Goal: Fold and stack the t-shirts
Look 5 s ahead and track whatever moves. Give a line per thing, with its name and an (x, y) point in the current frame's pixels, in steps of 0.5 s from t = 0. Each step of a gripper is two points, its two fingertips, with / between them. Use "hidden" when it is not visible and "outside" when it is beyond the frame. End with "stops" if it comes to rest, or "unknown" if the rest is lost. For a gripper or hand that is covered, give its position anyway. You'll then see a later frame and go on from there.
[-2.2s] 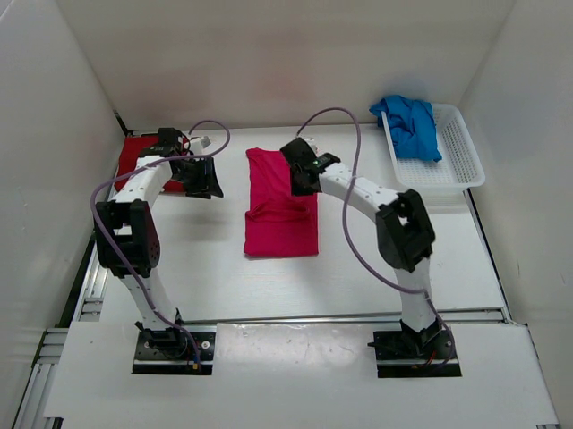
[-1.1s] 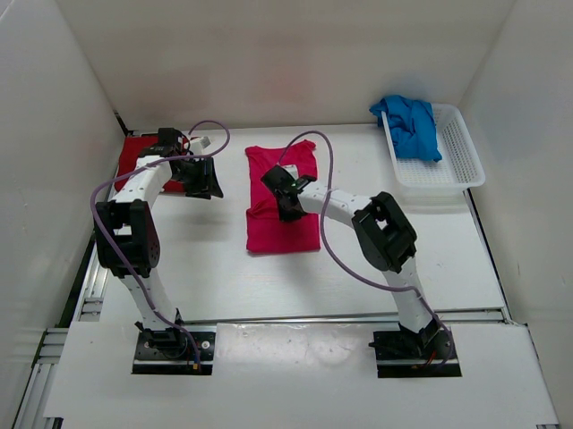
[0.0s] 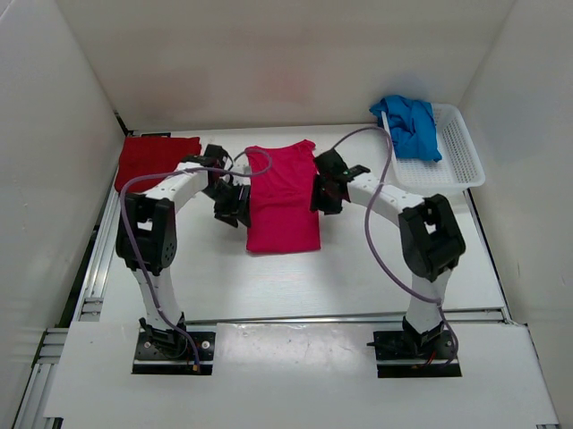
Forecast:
robot's left gripper: (238, 226)/(251, 226) (244, 248)/(257, 247) (247, 254)/(258, 253) (253, 250)/(253, 250) (243, 248)/(250, 247) (246, 248)/(249, 247) (249, 248)/(249, 248) (244, 253)/(244, 253) (242, 255)/(242, 255) stops
robot's right gripper: (313, 211)/(324, 213) (308, 240)/(321, 244) (308, 247)/(318, 250) (317, 253)/(317, 253) (317, 252)/(317, 252) (316, 251)/(318, 252) (315, 248)/(318, 249) (318, 250)/(318, 250) (319, 256)/(323, 258) (308, 254)/(316, 258) (309, 263)/(309, 263)

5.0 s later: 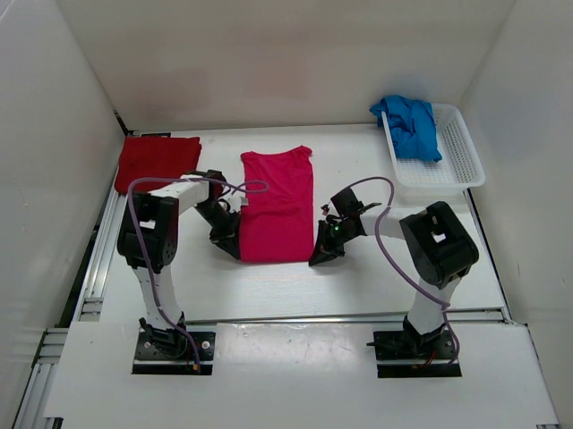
pink t-shirt: (277, 207) (274, 218) (272, 229) (271, 233) (272, 225) (273, 217) (273, 214) (273, 213) (273, 213) (268, 217) (267, 220)
robot's left gripper: (240, 258)/(240, 258) (224, 264)/(224, 264) (221, 241)/(221, 241) (231, 225)/(231, 225) (235, 202)/(235, 202) (229, 193)/(229, 193) (232, 189)/(232, 189) (217, 181)/(227, 180) (257, 231)/(263, 232) (241, 236)/(249, 237) (221, 212)/(245, 213)
robot's right gripper: (309, 263)/(309, 263) (309, 267)/(309, 267) (309, 267)/(309, 267) (307, 228)/(307, 228) (306, 205)/(306, 205) (302, 192)/(302, 192) (298, 183)/(298, 183) (310, 187)/(313, 188) (303, 225)/(303, 225) (292, 245)/(292, 245) (284, 209)/(284, 210)

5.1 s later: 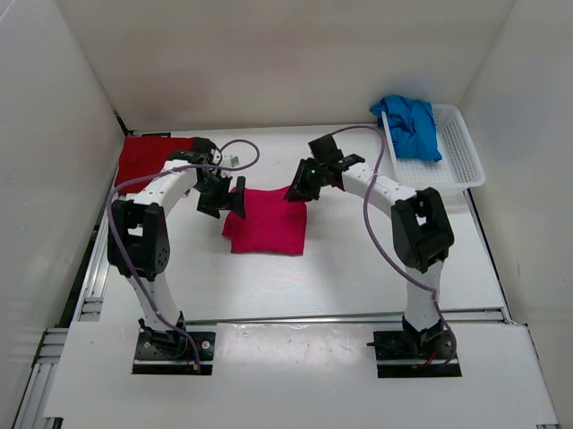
pink t-shirt: (267, 221) (269, 221) (267, 214) (244, 191) (220, 170) (193, 163) (177, 160) (169, 164) stops
robot's left gripper: (221, 217)/(244, 217) (229, 234)/(248, 229) (250, 237)/(251, 237) (221, 188)/(222, 188) (199, 167)/(200, 167) (177, 159)/(178, 159) (144, 152)/(145, 152) (122, 164)/(147, 161) (118, 155)/(147, 151) (145, 200)/(175, 195) (136, 259)/(170, 254)
robot's right gripper: (285, 198)/(288, 200) (300, 203)/(302, 205) (299, 204)/(301, 206) (311, 188)/(315, 191) (317, 193)/(321, 195) (318, 197)/(322, 199) (319, 200)/(323, 202) (320, 202)/(324, 204) (323, 206)/(327, 208) (338, 209)/(363, 218) (362, 252)/(388, 267)

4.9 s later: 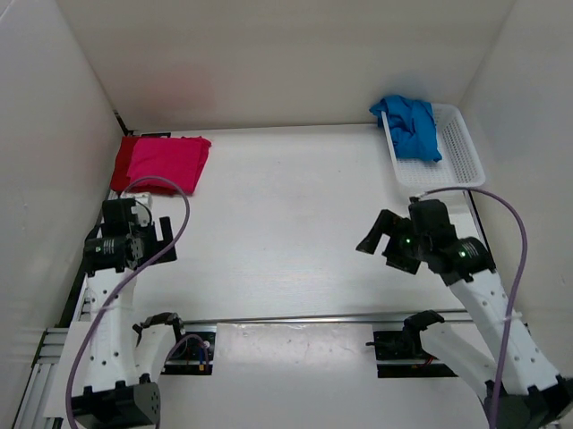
blue t-shirt: (410, 127) (410, 127) (410, 127) (410, 127) (409, 126) (407, 125) (416, 56) (359, 96) (315, 211) (314, 211) (315, 202)
robot's left gripper: (138, 260)/(171, 254) (135, 263)/(169, 257) (123, 241)/(159, 234) (108, 176)/(144, 169) (127, 160)/(161, 156) (163, 144)/(194, 144) (178, 164)/(208, 167) (170, 159)/(203, 162) (177, 180)/(209, 185) (175, 200)/(206, 206) (176, 203)/(208, 209)
robot's right gripper: (358, 247)/(385, 260) (370, 268)/(395, 286) (395, 212)/(427, 228) (420, 96)/(445, 115) (406, 131)/(415, 152) (407, 140)/(407, 140) (415, 33)/(415, 33) (362, 73)/(363, 73) (316, 210)/(337, 216) (334, 235)/(358, 239) (337, 222)/(337, 222)

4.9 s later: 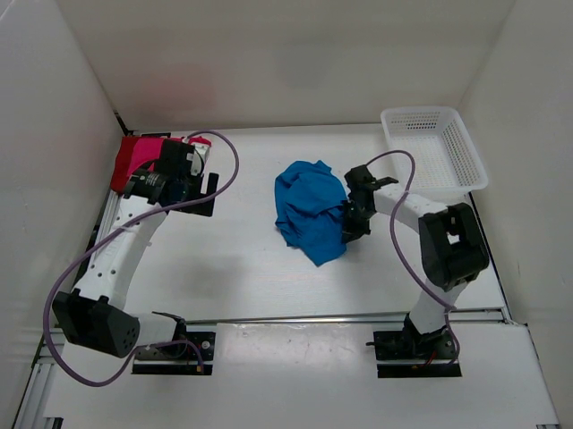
blue t-shirt: (312, 211) (328, 168) (319, 225) (309, 193) (287, 222) (285, 224) (273, 217) (260, 209) (263, 217) (283, 244) (284, 242)
robot's left gripper: (176, 203)/(208, 209) (175, 202)/(207, 208) (172, 200)/(204, 206) (166, 198)/(198, 204) (132, 175)/(168, 174) (186, 211)/(215, 220) (216, 228)/(217, 229) (205, 104)/(205, 104) (336, 172)/(353, 190) (236, 174)/(263, 184) (194, 217)/(217, 220)
robot's right gripper: (343, 241)/(343, 241) (350, 107)/(350, 107) (312, 107)/(312, 107) (309, 69)/(309, 69) (209, 248)/(218, 225) (312, 228)/(337, 228) (317, 236)/(329, 237) (289, 231)/(297, 231) (365, 203)/(387, 216) (347, 215)/(374, 222) (336, 235)/(363, 242)

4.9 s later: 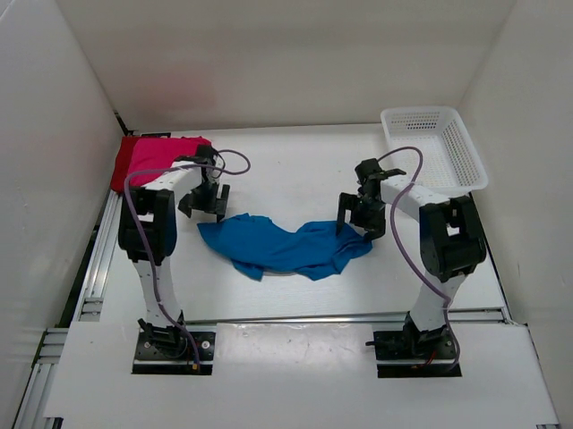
blue t-shirt: (285, 247) (283, 223) (291, 209) (317, 220) (318, 223) (318, 223) (300, 177) (275, 181) (267, 228) (263, 227) (262, 230)
robot's left gripper: (192, 217)/(217, 220) (221, 229)/(221, 229) (202, 141)/(202, 141) (218, 223)/(231, 226) (265, 213)/(278, 220) (291, 219)/(291, 219) (254, 166)/(254, 166) (205, 195)/(217, 198) (203, 227)/(221, 231) (190, 195)/(208, 197) (179, 217)/(193, 218)
robot's right gripper: (337, 234)/(364, 241) (334, 231)/(334, 231) (353, 149)/(353, 149) (366, 233)/(388, 245) (362, 240)/(383, 252) (353, 263)/(359, 266) (372, 175)/(372, 175) (367, 210)/(367, 210) (357, 269)/(357, 269) (362, 271)/(362, 271) (366, 270)/(366, 270)

